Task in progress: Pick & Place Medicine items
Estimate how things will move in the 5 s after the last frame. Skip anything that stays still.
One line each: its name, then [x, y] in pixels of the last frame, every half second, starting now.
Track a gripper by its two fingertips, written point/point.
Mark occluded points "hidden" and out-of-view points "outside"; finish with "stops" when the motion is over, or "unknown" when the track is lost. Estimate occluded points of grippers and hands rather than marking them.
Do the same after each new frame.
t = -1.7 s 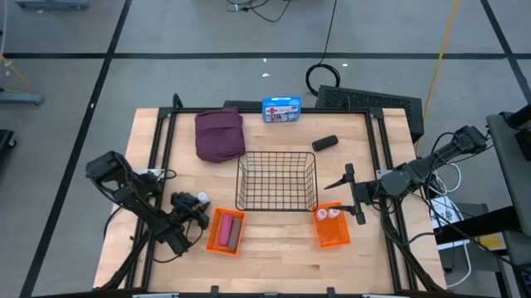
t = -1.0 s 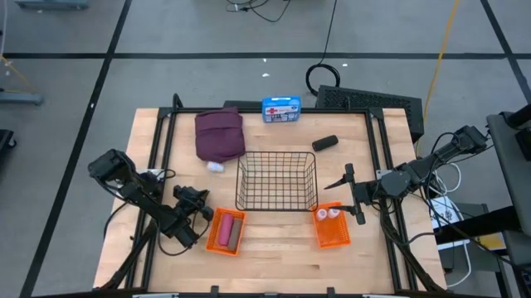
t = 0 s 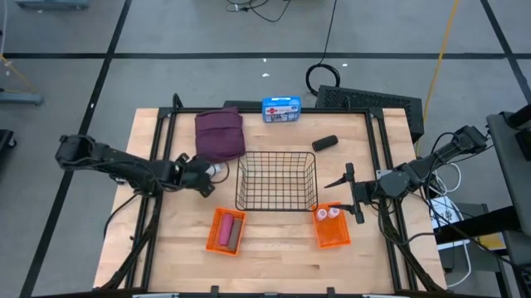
small white bottle: [213, 170] [216, 168] [218, 167] [220, 167] [222, 166] [228, 165] [232, 164] [232, 164] [232, 166] [230, 169] [229, 172]
robot's left gripper: [204, 168]/[211, 175] [210, 167]/[214, 173] [215, 166]/[220, 177] [217, 169]/[221, 177] [218, 171]/[219, 173] [228, 165]/[231, 169] [229, 166]/[236, 171] [227, 165]/[233, 169] [228, 165]/[232, 169] [232, 168]/[234, 170] [231, 164]/[235, 174]

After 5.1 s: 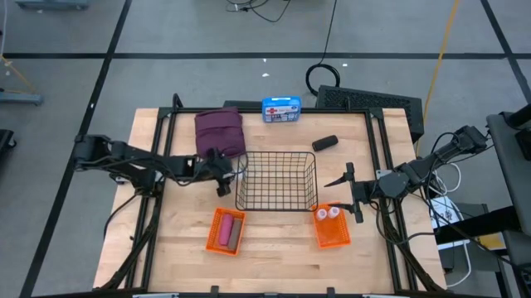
small white bottle: [229, 173] [230, 175] [220, 168] [242, 172] [271, 193] [285, 202] [287, 203] [295, 188] [308, 175] [313, 174] [313, 176]
robot's left gripper: [233, 164]/[236, 175] [234, 175]/[236, 183] [223, 167]/[226, 173] [240, 167]/[242, 171] [280, 194]/[280, 201] [288, 203]/[288, 209] [290, 201]/[289, 209] [282, 166]/[281, 182] [287, 157]/[286, 174] [300, 169]/[298, 187] [311, 168]/[309, 184]
robot's right gripper: [327, 204]/[325, 187] [327, 204]/[325, 187] [327, 204]/[325, 187] [313, 195]/[313, 178] [292, 198]/[293, 183] [291, 208]/[290, 194] [291, 207]/[290, 200] [293, 196]/[293, 189] [313, 178]/[317, 170] [318, 180]/[319, 171] [317, 181]/[317, 171]

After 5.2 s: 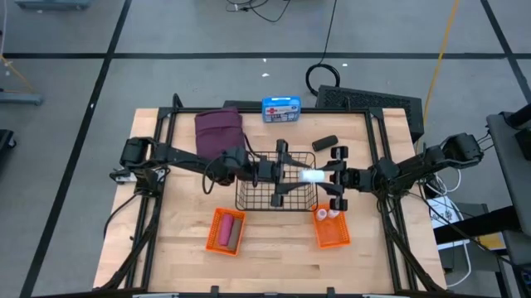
small white bottle: [313, 176] [307, 177] [298, 175] [288, 173] [280, 177] [281, 178] [281, 178] [302, 198] [328, 224] [330, 229] [329, 228]
robot's left gripper: [311, 169]/[310, 184] [310, 170]/[309, 185] [310, 171]/[309, 181] [290, 166]/[291, 175] [284, 175]/[285, 183] [283, 176]/[284, 184] [284, 176]/[285, 185] [277, 165]/[279, 181] [254, 144]/[257, 157] stops
robot's right gripper: [317, 180]/[317, 171] [308, 181]/[308, 172] [308, 184]/[308, 175] [299, 186]/[298, 172] [288, 175]/[289, 162] [277, 185]/[276, 171] [279, 180]/[279, 173] [296, 183]/[295, 176] [331, 228]/[327, 221] [329, 231]/[326, 224] [328, 232]/[325, 225]

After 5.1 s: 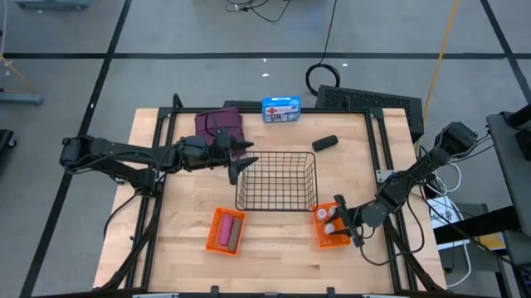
black bandage roll: [325, 143] [325, 143] [325, 143] [325, 143] [324, 143] [324, 142] [319, 137] [313, 131] [296, 149] [283, 162] [285, 156]
robot's left gripper: [255, 144]/[259, 157] [255, 144]/[259, 158] [255, 144]/[259, 158] [255, 144]/[259, 158] [255, 144]/[259, 158] [255, 144]/[259, 158] [255, 144]/[259, 158] [255, 141]/[259, 156] [268, 145]/[272, 160] [282, 146]/[287, 160] [284, 151]/[290, 163]
robot's right gripper: [328, 233]/[325, 224] [332, 233]/[326, 218] [331, 165]/[333, 151] [329, 145]/[331, 135] [329, 142]/[330, 133] [328, 145]/[329, 139] [327, 141]/[327, 140] [317, 131]/[318, 130] [294, 155]/[294, 153] [289, 160]/[289, 159] [291, 153]/[292, 151]

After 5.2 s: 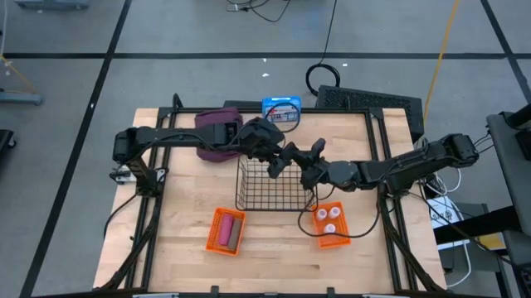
black bandage roll: [285, 154] [285, 151] [242, 177] [222, 210] [222, 228] [220, 231] stops
robot's left gripper: [285, 151]/[291, 162] [283, 152]/[284, 155] [246, 173]/[248, 175] [222, 215]/[224, 216] [224, 230]/[226, 231] [219, 229]/[230, 235] [224, 205]/[232, 214] [221, 167]/[228, 183] [216, 148]/[222, 164] [220, 147]/[226, 163] [221, 148]/[226, 160]
robot's right gripper: [291, 153]/[291, 152] [292, 162]/[295, 154] [314, 165]/[319, 153] [319, 166]/[323, 156] [319, 166]/[323, 156] [319, 166]/[323, 156] [319, 167]/[322, 157] [319, 167]/[323, 157] [319, 161]/[324, 152] stops

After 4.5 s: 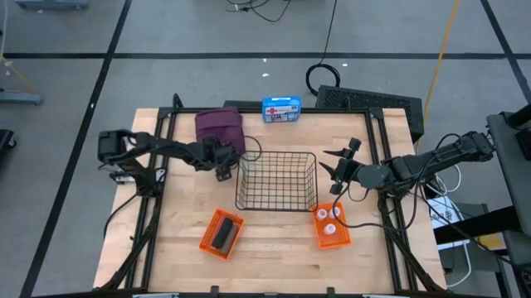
purple cloth: [220, 133] [220, 132] [212, 132] [222, 136] [240, 141] [252, 151] [251, 169] [248, 203] [248, 204] [248, 208] [248, 214]
robot's left gripper: [220, 147]/[226, 163] [221, 148]/[226, 160] [213, 152]/[214, 153] [208, 141]/[209, 142] [224, 145]/[224, 146] [242, 161]/[242, 163] [240, 184]/[240, 185] [233, 197]/[233, 198] [232, 197]/[232, 198] [236, 199]/[235, 201] [234, 207]/[234, 208]
robot's right gripper: [319, 161]/[323, 152] [319, 161]/[323, 152] [319, 161]/[323, 152] [311, 164]/[315, 153] [275, 171]/[278, 152] [256, 156]/[265, 136] [260, 148]/[267, 130] [259, 180]/[258, 159] [271, 195]/[263, 172] [264, 195]/[256, 172] [267, 195]/[257, 173]

